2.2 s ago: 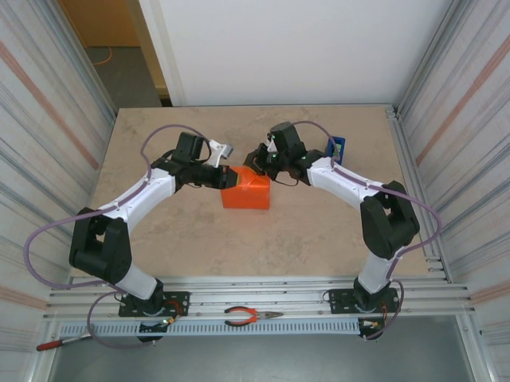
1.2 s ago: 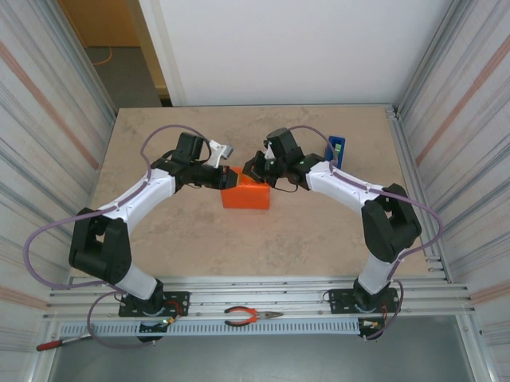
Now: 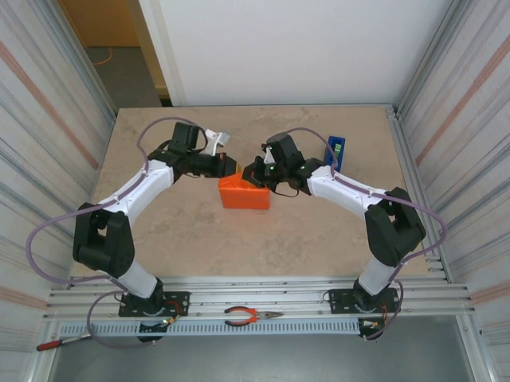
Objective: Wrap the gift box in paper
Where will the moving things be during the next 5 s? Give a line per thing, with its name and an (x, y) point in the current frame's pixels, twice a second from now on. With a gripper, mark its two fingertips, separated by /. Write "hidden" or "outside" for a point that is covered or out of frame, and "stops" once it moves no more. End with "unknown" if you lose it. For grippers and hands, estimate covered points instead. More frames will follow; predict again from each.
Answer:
robot's right gripper: (242, 178)/(242, 178) (241, 179)/(241, 179) (240, 187)/(240, 187) (241, 191)/(241, 191) (241, 191)/(242, 192) (243, 195)/(243, 195) (247, 184)/(248, 185) (246, 176)/(246, 176) (244, 181)/(244, 181) (239, 188)/(239, 188) (240, 189)/(240, 189)

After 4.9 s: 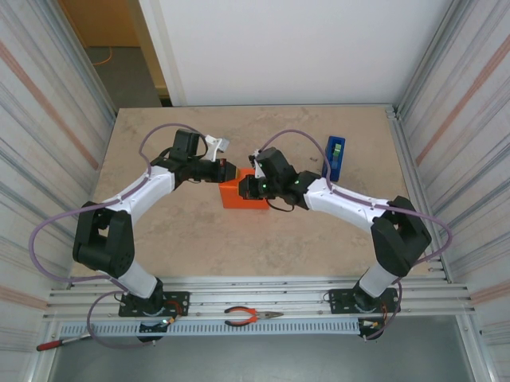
robot's left gripper: (239, 174)/(240, 174) (239, 172)/(239, 172) (239, 173)/(239, 173) (239, 173)/(239, 173) (240, 173)/(240, 173) (240, 173)/(241, 173) (241, 166)/(241, 166) (229, 161)/(234, 161) (205, 179)/(225, 179) (206, 203)/(227, 203) (210, 195)/(232, 194)
robot's right gripper: (240, 189)/(240, 189) (238, 187)/(238, 187) (249, 201)/(250, 201) (245, 203)/(245, 203) (243, 192)/(243, 192) (248, 190)/(248, 190) (257, 202)/(258, 202) (256, 193)/(264, 194) (273, 193)/(297, 196) (271, 196)/(295, 199) (263, 191)/(286, 194)

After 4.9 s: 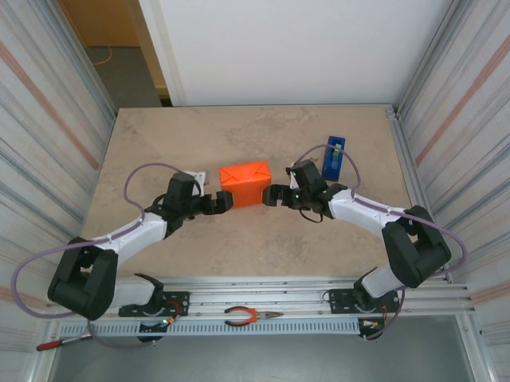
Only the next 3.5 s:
orange wrapped gift box: (245, 185) (243, 172) (241, 157) stops
robot's left gripper: (210, 199)/(231, 198) (207, 171)/(229, 168) (188, 153)/(211, 150) (156, 152)/(186, 155) (155, 178)/(183, 180) (162, 178)/(187, 182) (160, 176)/(186, 179) (159, 176)/(185, 179)
robot's right gripper: (266, 197)/(289, 199) (261, 166)/(282, 172) (287, 155)/(308, 165) (338, 153)/(365, 163) (357, 176)/(385, 183) (347, 173)/(374, 179) (345, 176)/(371, 180) (344, 176)/(370, 180)

